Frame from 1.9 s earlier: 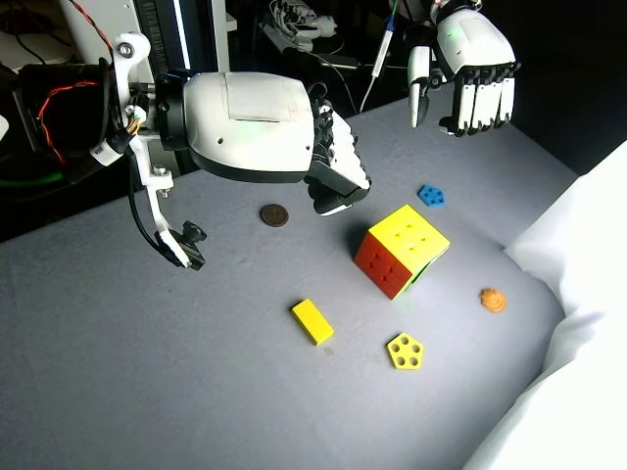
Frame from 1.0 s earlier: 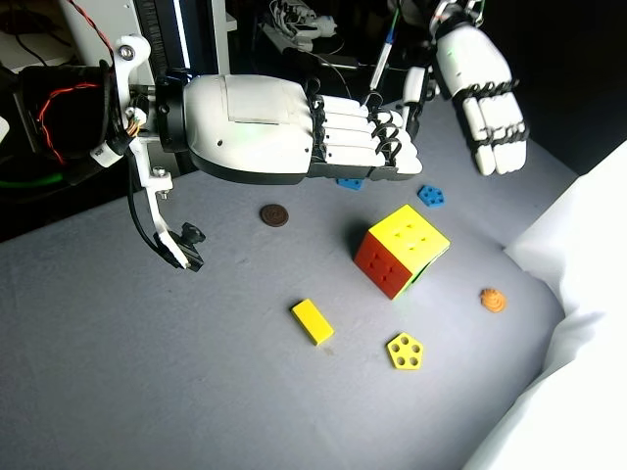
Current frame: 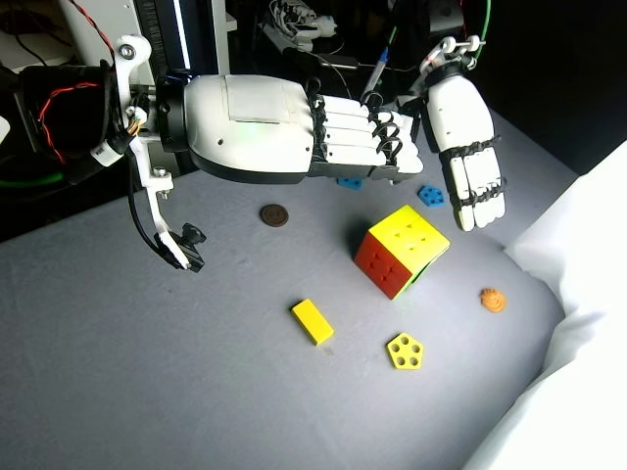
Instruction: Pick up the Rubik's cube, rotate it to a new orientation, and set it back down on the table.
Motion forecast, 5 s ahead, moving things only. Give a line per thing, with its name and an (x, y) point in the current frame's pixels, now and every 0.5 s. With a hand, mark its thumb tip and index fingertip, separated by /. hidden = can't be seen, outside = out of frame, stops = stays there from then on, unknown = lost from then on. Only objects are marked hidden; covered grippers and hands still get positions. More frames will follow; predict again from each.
Rubik's cube: (401, 252) (401, 252) (401, 252) (401, 252) (401, 252) (402, 252) (402, 252) (402, 252) (402, 253) (399, 251) (407, 237)
left robot hand: (325, 146)/(407, 138) (325, 146)/(407, 138) (325, 146)/(406, 138) (325, 146)/(407, 138) (325, 147)/(407, 139) (325, 148)/(407, 140) (325, 147)/(407, 139) (325, 146)/(408, 136) (325, 144)/(408, 134) (328, 149)/(419, 137) (329, 153)/(413, 144)
right robot hand: (392, 183)/(467, 229) (380, 202)/(449, 253) (385, 211)/(452, 264) (379, 225)/(445, 280) (382, 225)/(450, 282) (384, 225)/(454, 283) (384, 225)/(453, 284) (381, 225)/(449, 286) (383, 226)/(443, 284) (379, 223)/(437, 280) (385, 208)/(450, 266)

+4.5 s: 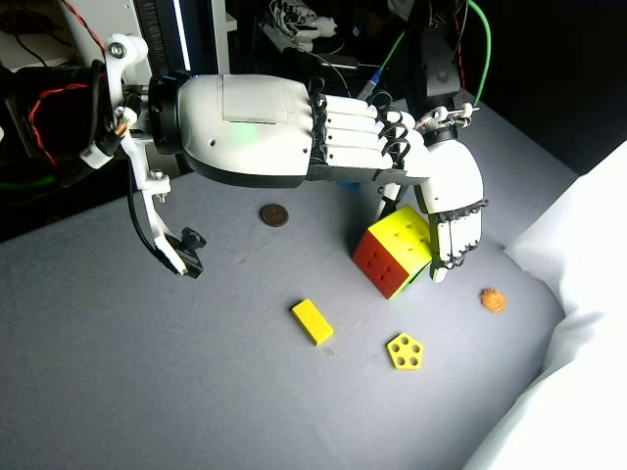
Rubik's cube: (399, 251) (407, 237) (415, 223) (421, 211) (423, 209) stops
left robot hand: (328, 149)/(419, 137) (329, 153)/(413, 144) (330, 157)/(407, 150) (335, 160)/(403, 154) (352, 172)/(413, 165) (358, 179)/(418, 174) (354, 181)/(413, 177) (351, 182)/(409, 179) (346, 185)/(400, 184) (339, 190)/(387, 192) (342, 191)/(389, 193)
right robot hand: (379, 223)/(437, 280) (385, 208)/(450, 266) (392, 192)/(464, 253) (397, 179)/(474, 241) (399, 177)/(476, 238) stops

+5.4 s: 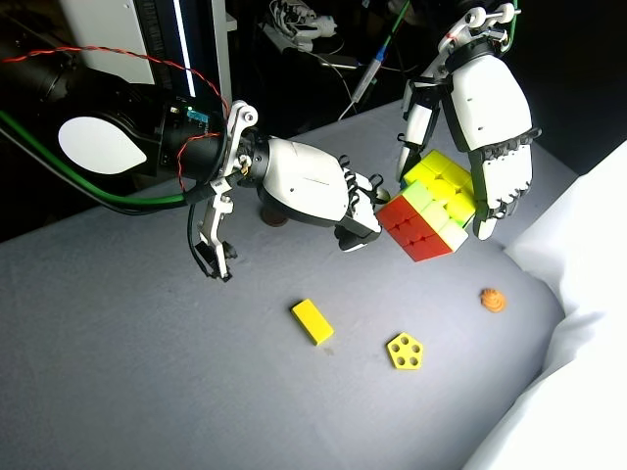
Rubik's cube: (429, 208) (434, 208) (438, 208) (441, 208) (435, 208) (427, 209) (417, 213) (403, 219) (397, 223) (391, 226) (387, 229)
left robot hand: (347, 196)/(390, 199) (355, 195)/(398, 197) (361, 200)/(403, 202) (368, 205)/(408, 207) (353, 205)/(394, 207) (316, 196)/(362, 202) (297, 191)/(351, 200) (294, 190)/(357, 200) (293, 189)/(355, 199) stops
right robot hand: (400, 180)/(482, 238) (403, 180)/(486, 237) (406, 181)/(491, 237) (408, 182)/(496, 236) (403, 180)/(488, 237) (398, 180)/(480, 239) (389, 186)/(467, 241) (377, 194)/(445, 244) (370, 199)/(441, 247) (362, 204)/(437, 249) (353, 205)/(433, 250)

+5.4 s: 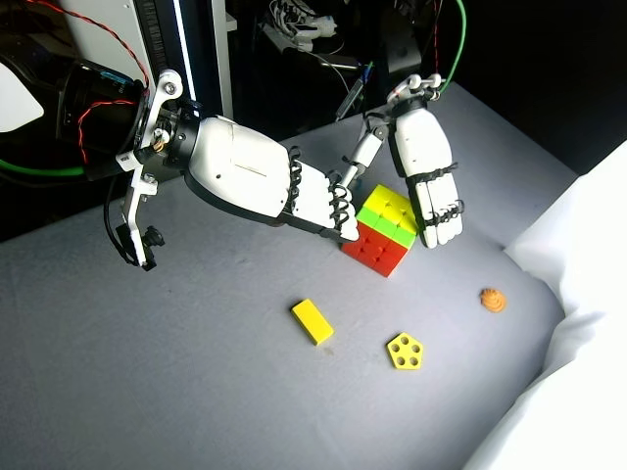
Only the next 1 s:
left robot hand: (292, 188)/(352, 198) (288, 188)/(347, 198) (281, 189)/(307, 201)
right robot hand: (340, 192)/(430, 246) (359, 174)/(462, 224) (391, 154)/(423, 178)

